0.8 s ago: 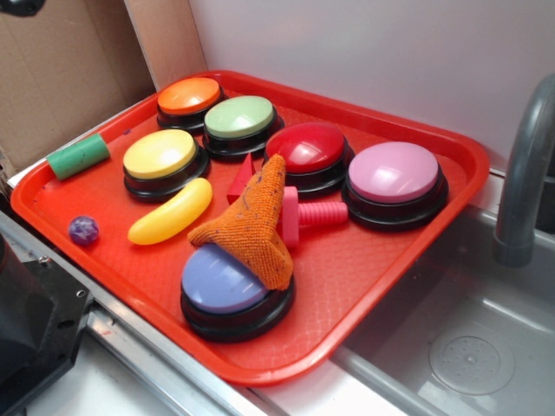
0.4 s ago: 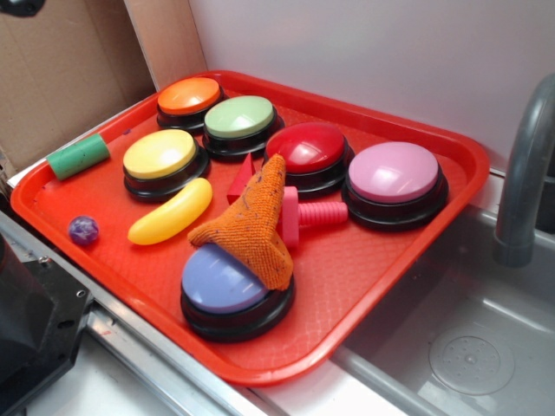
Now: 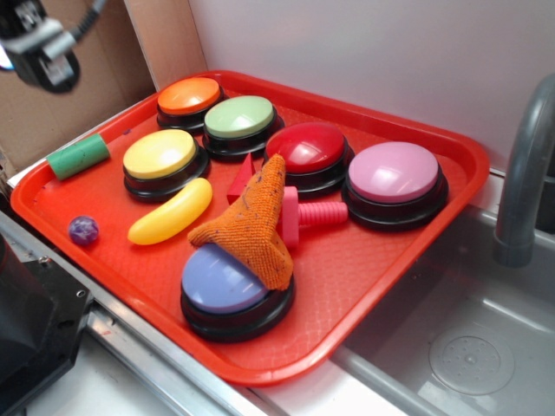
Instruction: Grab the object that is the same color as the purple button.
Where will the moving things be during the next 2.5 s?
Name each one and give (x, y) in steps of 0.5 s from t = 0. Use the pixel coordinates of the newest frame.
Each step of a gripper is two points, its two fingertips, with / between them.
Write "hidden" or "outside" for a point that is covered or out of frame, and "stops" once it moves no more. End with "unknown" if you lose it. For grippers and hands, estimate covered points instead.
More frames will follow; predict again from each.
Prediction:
purple marbled ball: (83, 231) (83, 231) (83, 231) (83, 231) (83, 231) (79, 220)
robot's right gripper: (19, 66)/(63, 81) (52, 135)/(92, 158) (64, 181)/(99, 205) (65, 210)/(98, 236) (74, 221)/(107, 246) (75, 223)/(100, 237)

